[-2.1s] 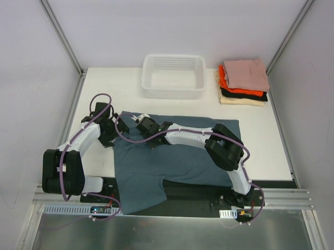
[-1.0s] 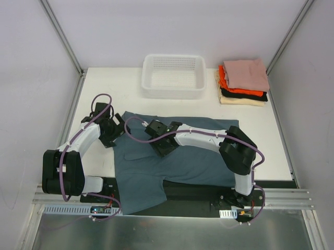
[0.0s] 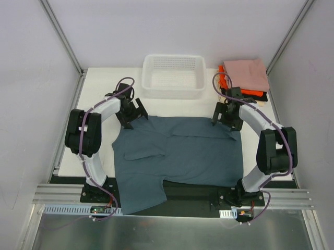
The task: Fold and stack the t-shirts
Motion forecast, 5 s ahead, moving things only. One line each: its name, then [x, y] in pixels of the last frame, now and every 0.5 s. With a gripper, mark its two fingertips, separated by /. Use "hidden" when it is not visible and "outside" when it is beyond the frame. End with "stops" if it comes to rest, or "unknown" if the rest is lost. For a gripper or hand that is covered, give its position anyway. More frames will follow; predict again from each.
blue-grey t-shirt: [170, 157] [170, 151] [169, 142] [168, 139] [168, 139] [168, 139] [168, 139] [168, 139] [168, 138] stops
robot's left gripper: [134, 127]/[148, 118] [128, 125]/[141, 114] [127, 114]/[139, 103] [121, 110]/[134, 101] [121, 154]/[139, 147] [122, 190]/[137, 185] [125, 190]/[136, 187] [125, 191]/[128, 191] [135, 183]/[136, 183] [136, 177]/[137, 177] [135, 168]/[135, 168]
robot's right gripper: [214, 125]/[230, 130] [216, 118]/[230, 124] [214, 111]/[228, 116] [218, 109]/[233, 114] [222, 121]/[238, 128] [224, 121]/[239, 128] [224, 122]/[240, 128] [224, 122]/[240, 129] [227, 134]/[243, 143] [224, 159]/[240, 171] [228, 162]/[235, 169]

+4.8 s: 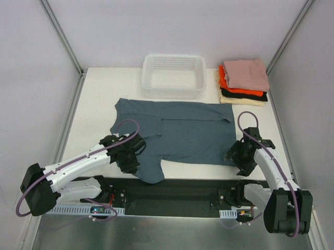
blue-grey t-shirt: [170, 136] [170, 135] [171, 134] [171, 131] [171, 127] [172, 124] [172, 122] [173, 121] [173, 121] [173, 121] [172, 126]
robot's left gripper: [135, 172]/[135, 172] [135, 167]/[135, 167] [136, 162]/[137, 162] [137, 150]/[137, 150] [136, 134]/[136, 133] [132, 119]/[132, 119] [131, 110]/[131, 110] [129, 104]/[129, 104] [120, 104]/[136, 96] [130, 120]/[145, 112] [132, 127]/[146, 119]
robot's right gripper: [225, 162]/[237, 173] [230, 164]/[234, 168] [232, 164]/[232, 164] [230, 148]/[230, 148] [230, 134]/[230, 134] [233, 127]/[233, 127] [233, 120]/[233, 120] [233, 119]/[233, 120] [226, 113]/[241, 122] [213, 120]/[229, 126] [205, 130]/[220, 137]

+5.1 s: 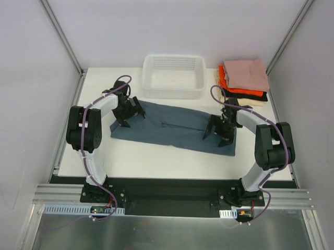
blue-grey t-shirt: [172, 128] [157, 128] [147, 122] [141, 117] [141, 117] [141, 117] [141, 117] [141, 117] [142, 120] [143, 123] [147, 132]
robot's left gripper: [129, 126]/[143, 117] [120, 106]/[132, 96] [117, 93]/[127, 81] [113, 87]/[122, 75] [116, 80]/[131, 69] [148, 154]/[164, 156] [151, 166]/[160, 168] [150, 168]/[155, 169] [152, 169]/[152, 169] [153, 172]/[154, 172] [163, 184]/[163, 184]
robot's right gripper: [204, 139]/[218, 145] [174, 171]/[188, 172] [176, 156]/[189, 156] [189, 139]/[204, 140] [196, 139]/[212, 140] [196, 141]/[212, 143] [191, 144]/[206, 147] [185, 146]/[200, 148] [182, 146]/[194, 148] [185, 147]/[185, 147] [198, 159]/[198, 159]

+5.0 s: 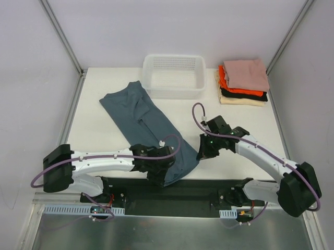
blue-grey t-shirt: [147, 132] [145, 127] [142, 120] [141, 119] [141, 119] [141, 119] [141, 119] [141, 119] [141, 119] [141, 119] [158, 134]
robot's left gripper: [163, 185]/[163, 185] [150, 160]/[151, 160] [135, 138]/[136, 138] [129, 134]/[129, 134] [119, 132]/[137, 127] [133, 143]/[152, 141] [136, 159]/[147, 157] [142, 158]/[146, 156] [146, 157]/[146, 156] [148, 158]/[148, 158] [161, 172]/[161, 172]
robot's right gripper: [198, 159]/[198, 159] [185, 133]/[185, 133] [168, 113]/[168, 113] [161, 109]/[162, 109] [154, 110]/[166, 111] [164, 126]/[179, 126] [175, 134]/[190, 134] [175, 134]/[190, 135] [175, 130]/[185, 131] [178, 130]/[178, 130] [197, 145]/[197, 145]

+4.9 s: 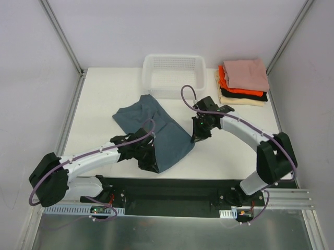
blue-grey t-shirt: [154, 133] [175, 142] [179, 140] [173, 136] [172, 134] [170, 133] [169, 132] [168, 131] [169, 134] [171, 143] [171, 143]
robot's left gripper: [159, 171]/[159, 171] [168, 169]/[168, 169] [163, 154]/[164, 154] [156, 144]/[156, 144] [147, 137]/[147, 136] [141, 131]/[141, 131] [134, 130]/[146, 125] [142, 130]/[158, 124] [146, 133]/[162, 128] [146, 130]/[161, 126] [148, 126]/[164, 122]
robot's right gripper: [193, 142]/[193, 142] [211, 153]/[212, 153] [210, 135]/[211, 135] [202, 119]/[202, 119] [191, 110]/[192, 110] [182, 106]/[183, 106] [175, 104]/[185, 105] [176, 118]/[192, 119] [179, 131]/[193, 133] [180, 153]/[196, 154] [172, 120]/[186, 122]

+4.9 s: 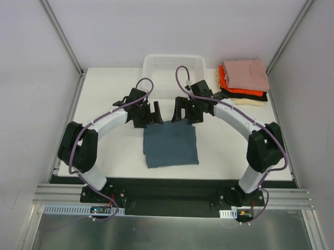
blue-grey t-shirt: [171, 143] [171, 143] [171, 143] [171, 143] [171, 143] [169, 143] [174, 139] [196, 126] [213, 107] [226, 84] [235, 71]
robot's left gripper: [148, 126]/[163, 123] [150, 127]/[165, 123] [145, 113]/[161, 109] [126, 132]/[142, 127] [126, 148]/[142, 141] [127, 147]/[143, 141] [126, 145]/[143, 139] [120, 141]/[137, 135] [111, 137]/[129, 130] [107, 136]/[125, 128] [106, 135]/[125, 128]
robot's right gripper: [173, 122]/[188, 123] [178, 119]/[191, 123] [191, 104]/[207, 106] [200, 133]/[216, 134] [185, 141]/[201, 140] [180, 140]/[193, 140] [188, 134]/[189, 134] [210, 118]/[211, 118] [225, 93]/[226, 92] [230, 69]/[230, 69] [242, 52]/[243, 52]

